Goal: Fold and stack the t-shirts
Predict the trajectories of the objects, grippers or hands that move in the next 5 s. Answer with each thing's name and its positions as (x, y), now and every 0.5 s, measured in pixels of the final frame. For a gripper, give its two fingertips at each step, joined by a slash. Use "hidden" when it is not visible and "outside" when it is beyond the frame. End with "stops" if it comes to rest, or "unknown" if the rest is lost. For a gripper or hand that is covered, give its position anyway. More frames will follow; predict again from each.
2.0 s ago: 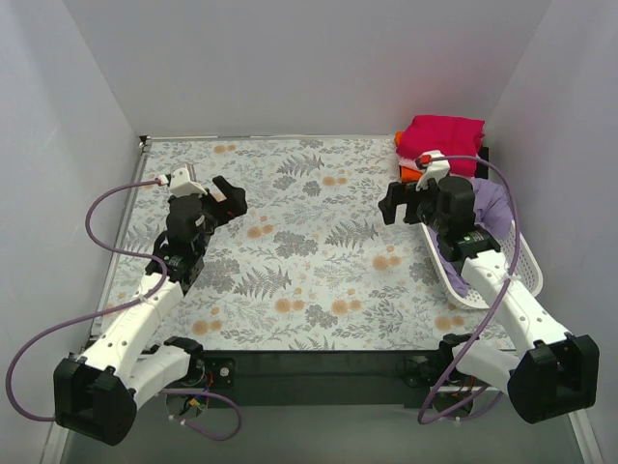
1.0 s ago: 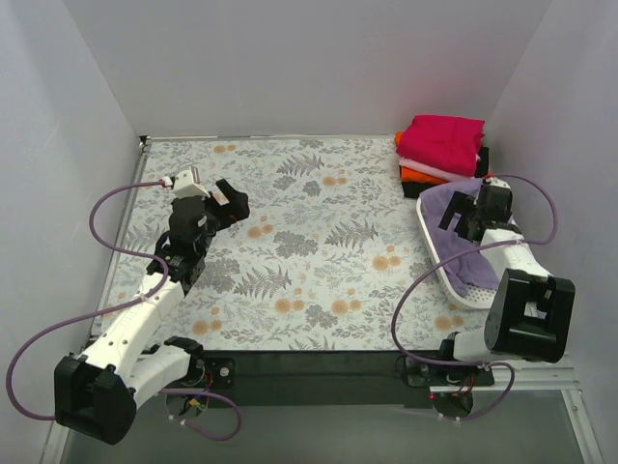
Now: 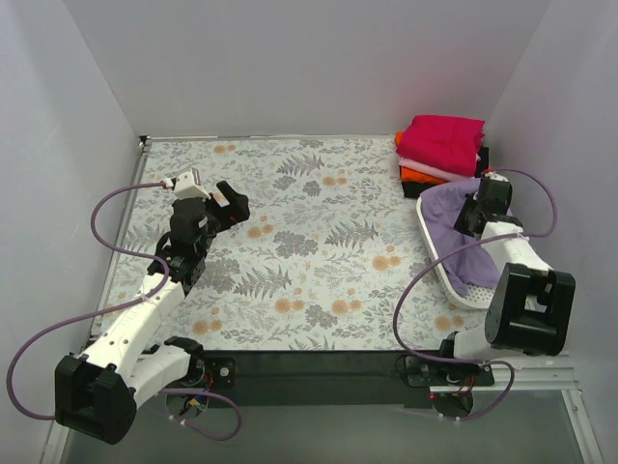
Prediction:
purple t-shirt: (466, 233) (429, 220) (392, 208) (355, 195) (316, 219) (277, 243) (277, 242) (277, 241) (281, 237) (295, 221) (299, 220)
robot's left gripper: (216, 207)/(246, 196) (216, 207)/(246, 196) (214, 207)/(243, 195) (212, 208)/(242, 196) (211, 209)/(241, 197) (206, 217)/(236, 202) (187, 239)/(212, 219) (188, 236)/(212, 215) (187, 234)/(211, 214) (192, 234)/(215, 216) (210, 236)/(233, 222)
robot's right gripper: (460, 225)/(463, 226) (469, 150)/(473, 151) (380, 81)/(384, 79) (327, 119)/(330, 117) (302, 95)/(306, 93) (320, 213)/(345, 200) (261, 276)/(273, 257) (254, 305)/(262, 287) (260, 289)/(262, 286) (315, 199)/(318, 197) (343, 201)/(365, 193)

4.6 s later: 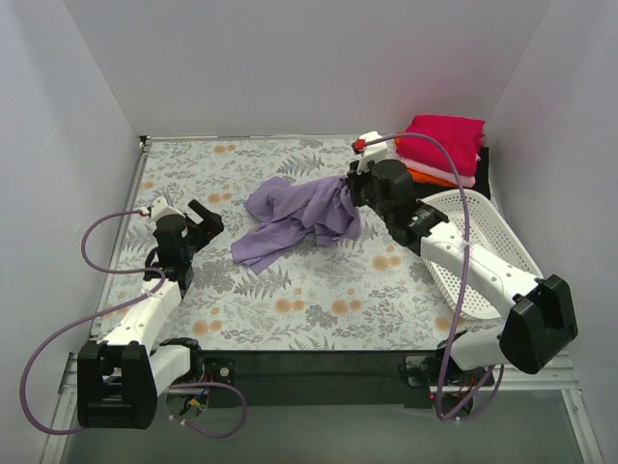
purple t-shirt: (298, 218) (299, 220) (299, 222) (297, 222) (290, 220) (288, 216) (282, 194) (276, 171) (269, 209) (274, 220) (266, 219)
robot's left gripper: (194, 233)/(218, 215) (217, 241)/(239, 228) (233, 242)/(249, 235) (226, 230)/(229, 229) (217, 224)/(220, 223) (216, 227)/(219, 225) (199, 190)/(202, 188) (129, 141)/(132, 138) (159, 176)/(162, 174) (194, 166)/(229, 150) (307, 223)/(336, 233)
robot's right gripper: (345, 181)/(348, 180) (340, 198)/(363, 190) (342, 204)/(365, 194) (342, 215)/(364, 205) (327, 232)/(346, 223) (323, 226)/(332, 222) (343, 186)/(346, 185) (414, 124)/(418, 124) (388, 148)/(391, 147) (355, 175)/(358, 173) (332, 188)/(335, 187)

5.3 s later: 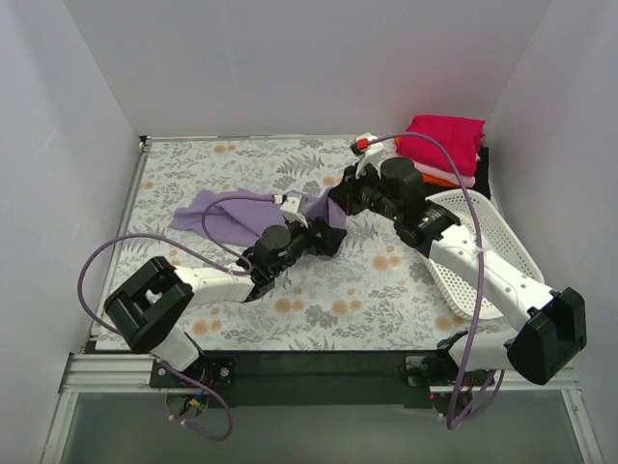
purple t-shirt: (265, 219) (264, 219) (264, 220) (265, 227) (264, 226) (263, 225) (261, 223) (262, 224) (263, 224) (276, 218) (296, 206)
robot's left gripper: (325, 224)/(346, 230) (341, 220)/(347, 222) (301, 214)/(304, 214) (235, 244)/(238, 243) (212, 249)/(216, 247) (206, 239)/(209, 237) (215, 204)/(219, 202) (235, 216)/(238, 215) (241, 221)/(244, 221) (236, 214)/(239, 214) (226, 208)/(229, 207)
robot's right gripper: (327, 192)/(329, 191) (325, 193)/(328, 192) (326, 197)/(339, 191) (313, 184)/(332, 177) (323, 219)/(340, 213) (328, 222)/(330, 221) (364, 162)/(367, 160) (333, 216)/(348, 212) (322, 228)/(336, 225) (321, 223)/(323, 222) (356, 157)/(358, 156)

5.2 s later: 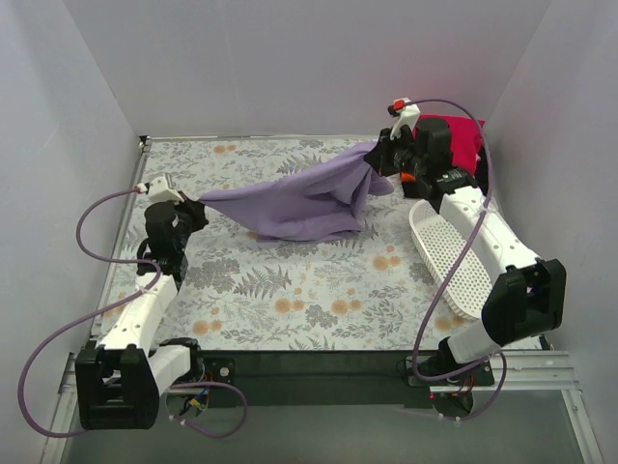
purple t-shirt: (305, 200) (278, 220) (284, 229) (286, 230) (286, 230) (287, 228) (285, 210) (281, 181) (287, 181) (299, 202) (297, 206)
robot's left gripper: (200, 203)/(203, 202) (164, 205)/(167, 203) (160, 211)/(163, 209) (160, 211)/(163, 209) (161, 212)/(164, 210) (162, 213)/(165, 210) (163, 192)/(167, 190) (136, 121)/(140, 119) (121, 96)/(126, 95) (119, 94)/(124, 95) (89, 97)/(96, 100)
robot's right gripper: (365, 156)/(367, 155) (337, 215)/(339, 213) (328, 247)/(350, 235) (335, 222)/(353, 216) (332, 223)/(348, 218) (342, 219)/(344, 218) (365, 156)/(368, 155) (403, 109)/(407, 108) (449, 99)/(454, 98) (464, 112)/(470, 110) (483, 116)/(488, 113)

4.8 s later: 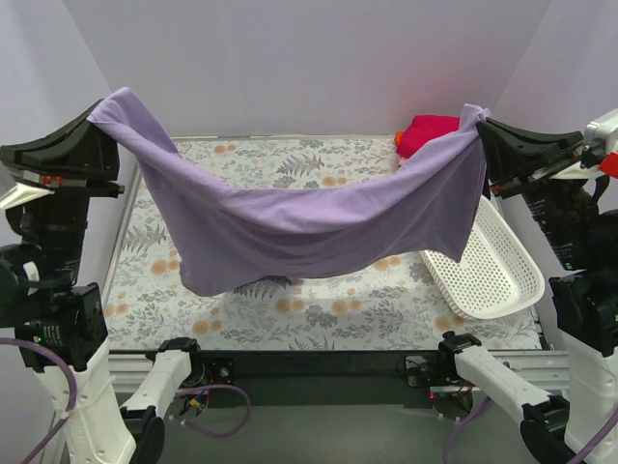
purple t-shirt: (299, 215) (294, 193) (288, 172) (281, 134) (297, 213) (290, 255) (284, 260) (284, 256) (284, 256) (284, 257) (286, 261)
robot's left gripper: (104, 96)/(111, 97) (135, 79)/(141, 79) (192, 72)/(195, 71) (163, 52)/(168, 53) (109, 73)/(117, 78) (192, 77)/(195, 78) (215, 170)/(239, 162) (191, 130)/(223, 119) (249, 183)/(279, 178) (254, 196)/(282, 191) (227, 160)/(256, 152)
robot's right gripper: (478, 117)/(483, 115) (445, 101)/(450, 99) (379, 88)/(383, 87) (409, 82)/(413, 80) (470, 96)/(476, 92) (395, 137)/(399, 136) (359, 170)/(373, 168) (364, 173)/(385, 168) (348, 216)/(366, 211) (333, 234)/(352, 228) (341, 240)/(361, 235)

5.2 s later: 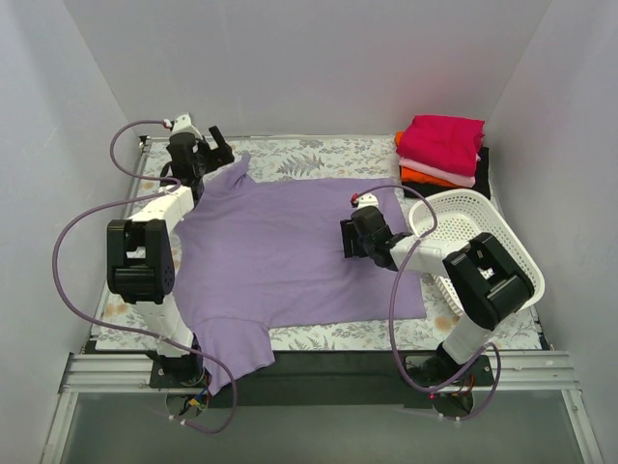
purple t-shirt: (287, 263) (291, 265) (293, 265) (294, 266) (293, 266) (293, 266) (296, 266) (296, 262) (293, 247) (292, 240) (285, 240)
robot's left gripper: (202, 159)/(232, 148) (214, 173)/(239, 163) (226, 174)/(243, 167) (230, 177)/(233, 176) (205, 167)/(223, 161) (234, 160)/(252, 155) (240, 174)/(256, 168) (232, 167)/(248, 159) (229, 156)/(245, 149) (230, 150)/(248, 144) (217, 123)/(239, 116)
robot's right gripper: (349, 247)/(370, 243) (355, 254)/(376, 250) (355, 255)/(377, 251) (356, 256)/(378, 253) (356, 257)/(378, 253) (356, 257)/(378, 253) (356, 261)/(380, 256) (346, 231)/(369, 226) (336, 209)/(358, 205) (335, 201)/(356, 197) (344, 196)/(366, 190)

